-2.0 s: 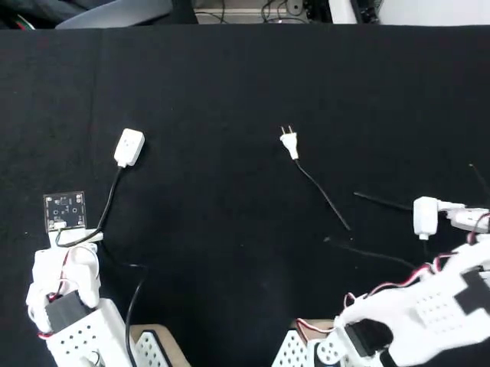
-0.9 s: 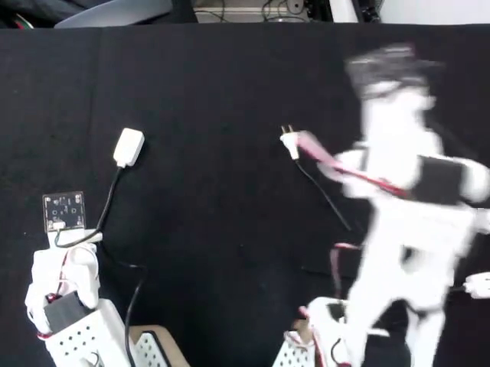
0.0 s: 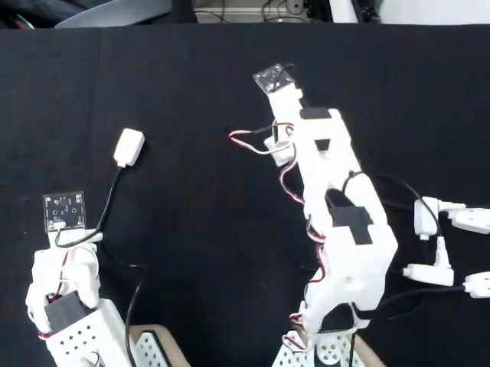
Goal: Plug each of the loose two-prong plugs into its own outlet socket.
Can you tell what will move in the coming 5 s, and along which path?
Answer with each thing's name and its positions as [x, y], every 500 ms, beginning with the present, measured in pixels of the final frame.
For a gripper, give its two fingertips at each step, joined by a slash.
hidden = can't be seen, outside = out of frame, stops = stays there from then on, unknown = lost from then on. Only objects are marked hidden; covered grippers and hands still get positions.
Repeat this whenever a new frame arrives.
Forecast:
white two-prong plug with black cord: hidden hidden hidden hidden [253, 203] [253, 207] [253, 208] [253, 208] [254, 210] stops
right gripper: [299, 138]/[270, 148] [298, 140]/[276, 148] [294, 143]/[277, 152] [274, 156]/[262, 167] [239, 190]/[235, 205] [234, 205]/[233, 223] stops

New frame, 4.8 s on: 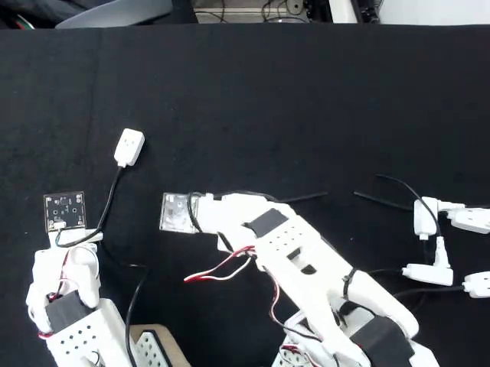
white two-prong plug with black cord: [254, 213] [254, 213] [254, 212] [253, 212] [253, 212] [253, 212] [253, 213] [253, 215] [253, 219] [253, 223] [253, 226]
right gripper: [233, 207]/[230, 226] [235, 206]/[231, 225] [235, 205]/[231, 224] [235, 204]/[230, 224] [233, 206]/[229, 225] [232, 207]/[228, 226] [231, 207]/[227, 226] [231, 207]/[227, 226] [231, 211]/[228, 230] [231, 215]/[228, 235] [230, 221]/[230, 240]

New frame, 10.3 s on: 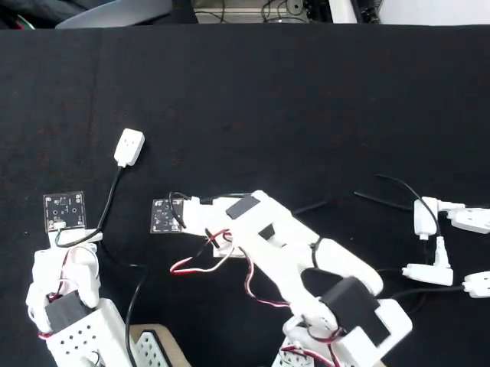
white two-prong plug with black cord: [256, 223] [256, 223] [255, 223] [256, 224] [257, 224] [257, 222] [249, 223] stops

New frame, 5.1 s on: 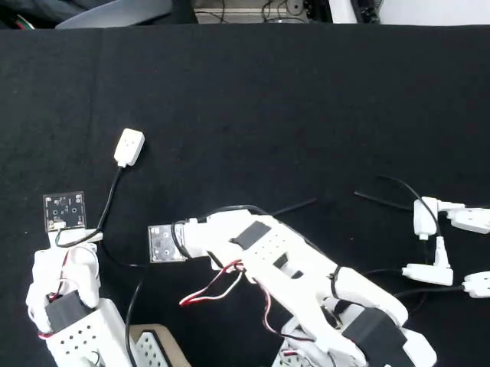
white two-prong plug with black cord: [247, 222] [247, 222] [247, 222] [247, 222] [247, 222] [247, 222] [244, 227] [243, 229] [243, 229] [245, 234] [248, 243]
right gripper: [227, 222]/[229, 241] [227, 222]/[229, 241] [226, 222]/[229, 241] [224, 221]/[227, 240] [220, 221]/[225, 240] [220, 221]/[225, 241] [219, 219]/[223, 237] [224, 216]/[226, 234] [217, 210]/[218, 229] [216, 216]/[218, 234] [217, 224]/[220, 242]

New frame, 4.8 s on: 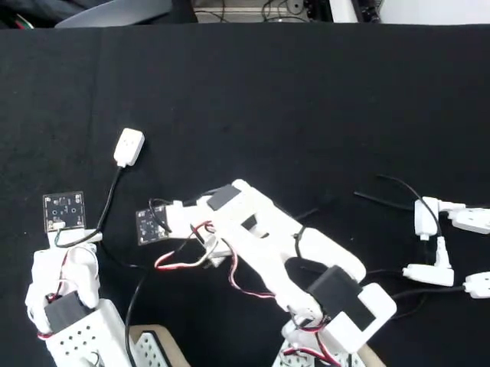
white two-prong plug with black cord: [247, 242] [250, 246] [250, 247] [250, 247] [250, 247] [250, 247] [256, 250] [263, 252] hidden hidden hidden
right gripper: [216, 225]/[219, 242] [217, 224]/[220, 242] [222, 234]/[227, 252] [226, 241]/[230, 259] [229, 251]/[234, 268] [229, 247]/[234, 265] [233, 246]/[238, 264] [237, 246]/[241, 263] [238, 243]/[241, 260] [235, 239]/[239, 256] [234, 236]/[237, 253]

